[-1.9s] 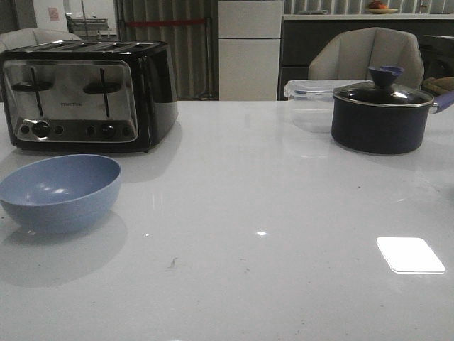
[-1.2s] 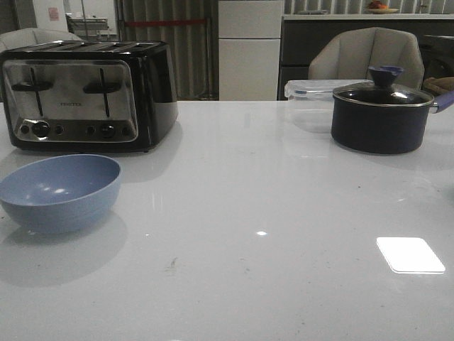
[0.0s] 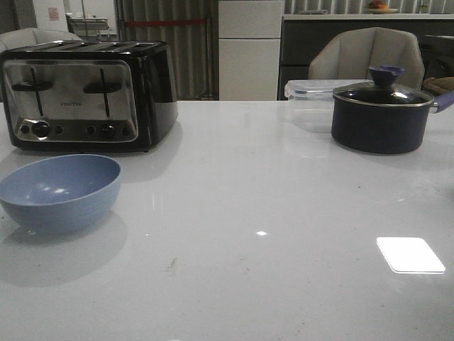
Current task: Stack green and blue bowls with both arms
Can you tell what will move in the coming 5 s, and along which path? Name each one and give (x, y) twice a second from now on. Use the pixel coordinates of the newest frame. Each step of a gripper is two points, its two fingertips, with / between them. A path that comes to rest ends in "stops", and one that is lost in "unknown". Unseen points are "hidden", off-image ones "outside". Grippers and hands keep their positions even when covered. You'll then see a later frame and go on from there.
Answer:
green bowl: hidden hidden hidden hidden hidden hidden hidden (412, 116) (284, 158) (255, 180) (249, 196)
robot's right gripper: outside outside outside outside outside outside outside outside (314, 143)/(327, 142) (283, 199)/(295, 197) (269, 192)/(295, 187)

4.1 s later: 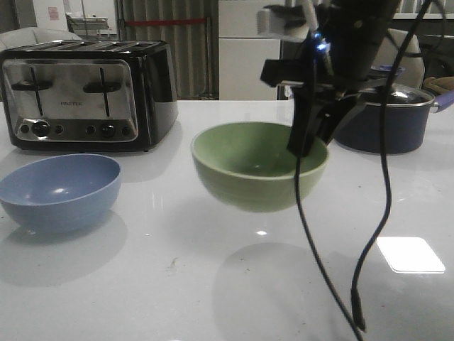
green bowl: (260, 166) (254, 182) (248, 198) (243, 214) stops
robot's left gripper: outside outside outside outside outside outside outside outside (13, 170)/(54, 176) (24, 197)/(61, 205) (30, 202)/(47, 206)
robot's right gripper: (298, 158)/(311, 157) (282, 199)/(294, 197) (269, 181)/(295, 177) (285, 95)/(314, 87) outside outside stops

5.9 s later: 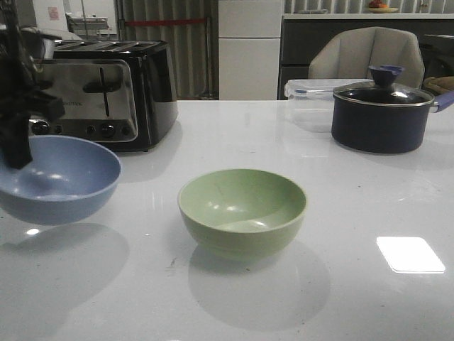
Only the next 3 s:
blue bowl: (56, 180) (99, 75) (217, 117) (224, 139) (231, 160) (239, 182) (243, 195)
robot's left gripper: (13, 177)/(23, 179) (64, 85)/(74, 83) (176, 118)/(185, 118) (208, 168)/(216, 170) (201, 181)/(226, 187) (181, 104)/(212, 109) outside

